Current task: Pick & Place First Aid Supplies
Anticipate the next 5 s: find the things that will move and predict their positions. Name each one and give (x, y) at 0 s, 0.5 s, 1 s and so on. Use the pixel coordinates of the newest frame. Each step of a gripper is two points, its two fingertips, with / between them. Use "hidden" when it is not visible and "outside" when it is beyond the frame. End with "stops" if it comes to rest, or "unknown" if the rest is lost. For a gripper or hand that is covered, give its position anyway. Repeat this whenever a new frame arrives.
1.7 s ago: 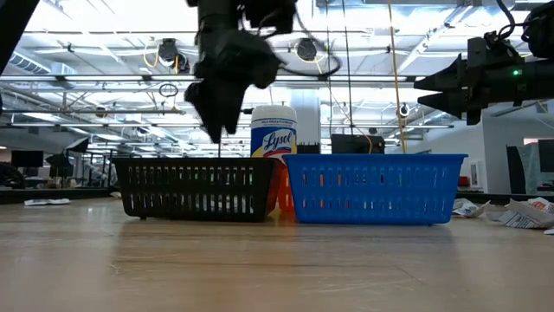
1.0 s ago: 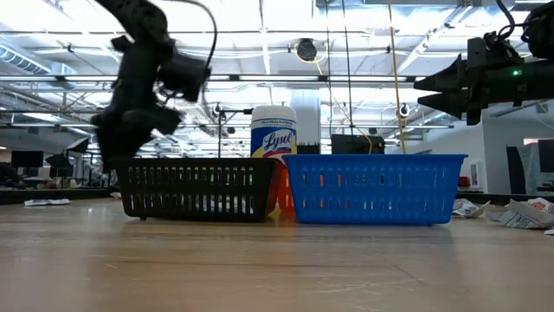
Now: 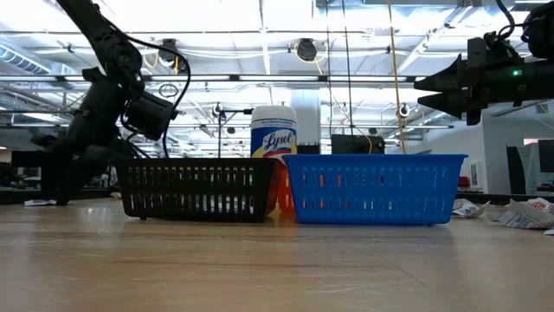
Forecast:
long white wrapper: (47, 202) (59, 200) (98, 158) (121, 133) (156, 120) (190, 119) (197, 150) hidden hidden hidden hidden
robot's left gripper: (46, 204)/(61, 210) (58, 208)/(58, 208) (101, 157)/(101, 157) (115, 131)/(115, 131) (156, 115)/(156, 115) (183, 121)/(183, 121) (196, 150)/(192, 148) (201, 138)/(193, 129) (206, 141)/(209, 135) (197, 152)/(202, 148) (175, 187)/(176, 186)

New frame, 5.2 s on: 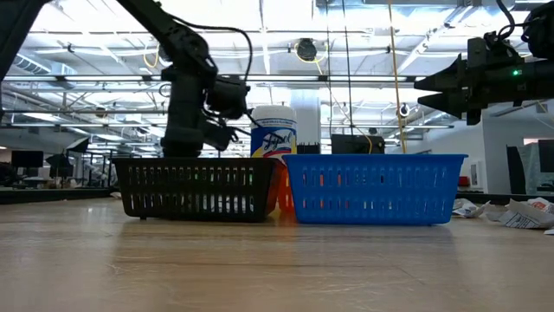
curled white wrapper: hidden hidden hidden (177, 153) (158, 140) (157, 140) (179, 161) hidden hidden hidden hidden
robot's left gripper: (175, 195)/(175, 194) (171, 203)/(169, 205) (174, 198)/(174, 198) (183, 150)/(183, 150) (164, 145)/(164, 145) (163, 145)/(163, 145) (177, 163)/(177, 163) (182, 167)/(170, 165) (189, 145)/(184, 136) (201, 156)/(205, 152) (187, 162)/(197, 161)

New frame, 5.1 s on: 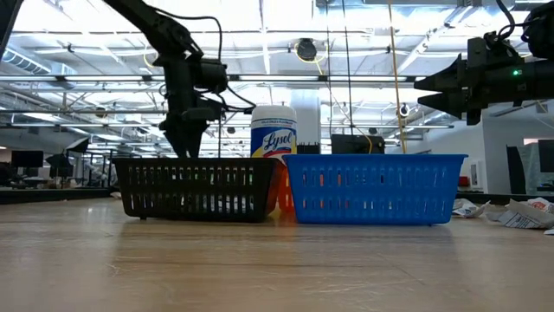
robot's left gripper: (185, 163)/(196, 162) (183, 185)/(195, 184) (180, 201)/(188, 201) (181, 202)/(182, 202) (188, 167)/(188, 167) (195, 151)/(196, 151) (183, 132)/(182, 132) (218, 157)/(218, 157) (221, 168)/(220, 163) (218, 130)/(228, 123) (203, 148)/(216, 146)

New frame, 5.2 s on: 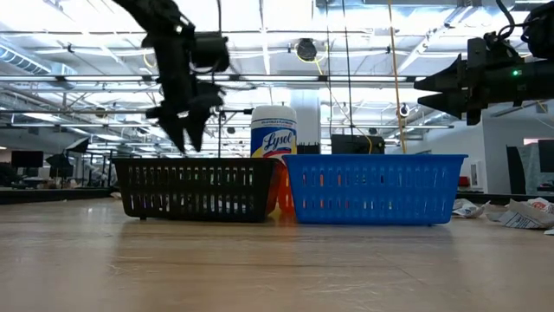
small printed white packet: hidden hidden hidden hidden hidden (158, 150) (164, 140) (162, 129) hidden hidden hidden
robot's left gripper: (186, 153)/(201, 152) (148, 163)/(164, 165) (146, 192)/(161, 195) (154, 201)/(159, 201) (155, 174)/(156, 174) (161, 157)/(162, 157) (178, 145)/(178, 145) (176, 135)/(176, 135) (208, 135)/(208, 134) (213, 160)/(207, 157) (234, 126)/(239, 116)

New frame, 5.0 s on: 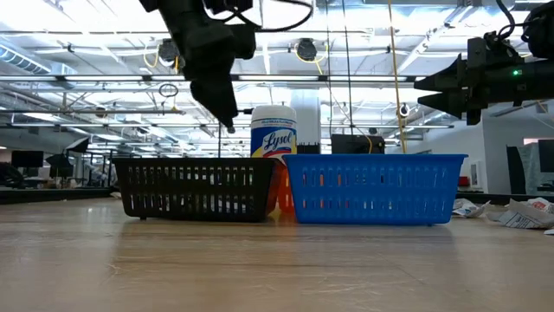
white packet with dark label: hidden hidden hidden hidden hidden hidden hidden (173, 143) (193, 128) (194, 108) (190, 115)
robot's left gripper: (234, 126)/(239, 116) (208, 136)/(225, 132) (172, 143)/(191, 141) (156, 163)/(176, 163) (147, 195)/(167, 197) (152, 199)/(163, 200) (163, 185)/(164, 185) (169, 154)/(170, 153) (198, 146)/(198, 146) (189, 129)/(189, 129) (181, 136)/(180, 136)

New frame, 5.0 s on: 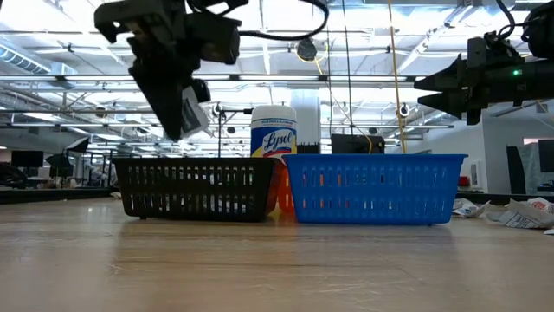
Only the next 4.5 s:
white packet with dark label: (190, 115) (196, 155) hidden hidden hidden hidden hidden hidden hidden hidden
robot's left gripper: (181, 136)/(180, 136) (188, 183)/(187, 183) (195, 165)/(185, 160) (208, 135)/(202, 122) (182, 157)/(204, 152) (142, 161)/(166, 161) (122, 165)/(148, 168) (121, 186)/(147, 190) (123, 192)/(143, 195) (132, 193)/(135, 193)

